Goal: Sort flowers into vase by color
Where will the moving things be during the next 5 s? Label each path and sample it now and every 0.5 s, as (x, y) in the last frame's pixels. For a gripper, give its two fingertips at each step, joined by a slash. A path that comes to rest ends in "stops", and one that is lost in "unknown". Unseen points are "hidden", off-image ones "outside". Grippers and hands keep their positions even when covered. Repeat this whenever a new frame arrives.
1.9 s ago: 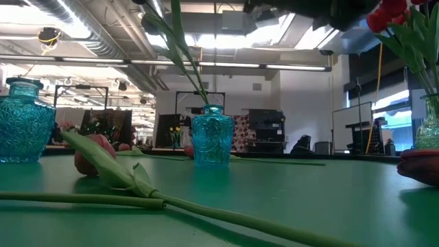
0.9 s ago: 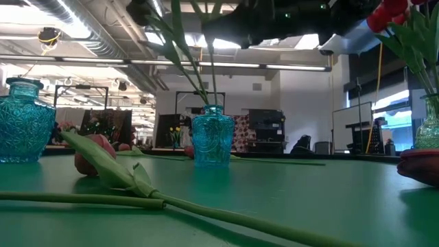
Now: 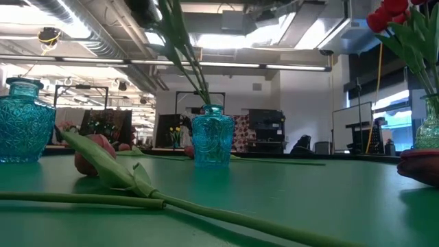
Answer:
black tulip: (82, 200) (82, 200) (80, 199) (143, 173) (205, 148) (234, 151) (240, 174) (240, 174) (240, 174) (243, 105) (246, 36)
dark red tulip: (171, 191) (171, 191) (174, 190) (170, 177) (166, 163) (165, 158) stops
robot's left gripper: outside outside outside (61, 126)/(60, 126) (246, 110)/(246, 110) (220, 111)/(232, 94) (131, 18)/outside (105, 20)/outside (97, 21)/outside (90, 17)/outside outside
robot's right gripper: outside outside outside outside outside outside/(329, 16) outside/(392, 2) outside/(375, 43) (342, 102)/(292, 113) (262, 182)/(245, 174) (239, 169)/(237, 168)

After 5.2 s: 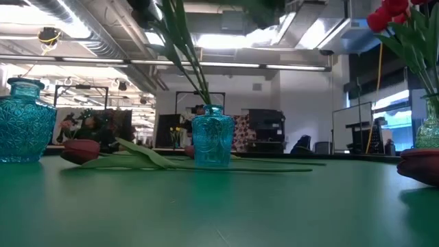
black tulip: (247, 8) hidden hidden (208, 54) (207, 54) (206, 56) (207, 60) (208, 68) (204, 72) stops
robot's right gripper: outside outside outside outside outside outside outside outside outside/(192, 8) outside outside

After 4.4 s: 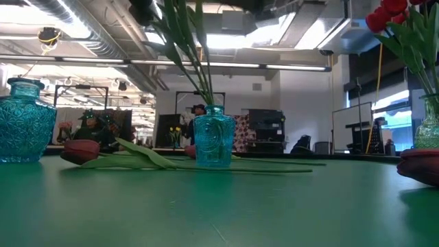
dark red tulip: (163, 159) (163, 159) (163, 159) (163, 159) (160, 160) (144, 162) (138, 164) (133, 165) (138, 166) (104, 146) (63, 38)
robot's left gripper: outside outside (65, 63)/(90, 51) (124, 117)/(149, 109) (110, 163)/(134, 158) (77, 159)/(106, 153) (43, 141)/(76, 133) (55, 147)/(88, 139) (73, 174)/(102, 166) (88, 170)/(90, 169) (100, 44)/(100, 43)

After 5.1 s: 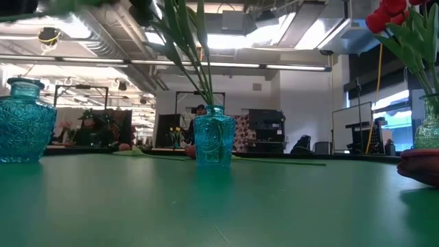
dark red tulip: (58, 7) hidden hidden (51, 19) (57, 27) (64, 36) (60, 41) (49, 47) (50, 51) (46, 56) (46, 58)
robot's left gripper: (103, 14)/(104, 13) outside outside outside outside outside outside outside outside outside outside

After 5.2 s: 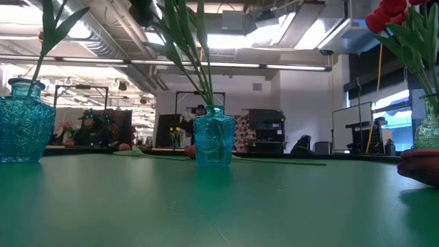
dark red tulip: (419, 167) (419, 167) (419, 167) (419, 167) (400, 111) (376, 40) hidden hidden hidden hidden hidden
robot's left gripper: outside outside outside outside outside (9, 1)/outside outside outside outside outside outside
robot's right gripper: outside outside outside outside outside (401, 67)/(400, 68) outside outside outside outside outside

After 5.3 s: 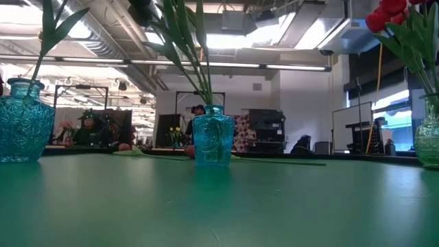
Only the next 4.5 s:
dark red tulip: (48, 58) (48, 58) (48, 58) (48, 58) (32, 57) (26, 57) (49, 59) stops
dark red tulip: hidden hidden hidden (72, 8) (36, 33) (36, 40) (36, 47) (44, 53) (49, 56) (52, 58)
robot's left gripper: outside outside outside outside outside outside outside outside (69, 2)/outside (90, 24)/(96, 16)

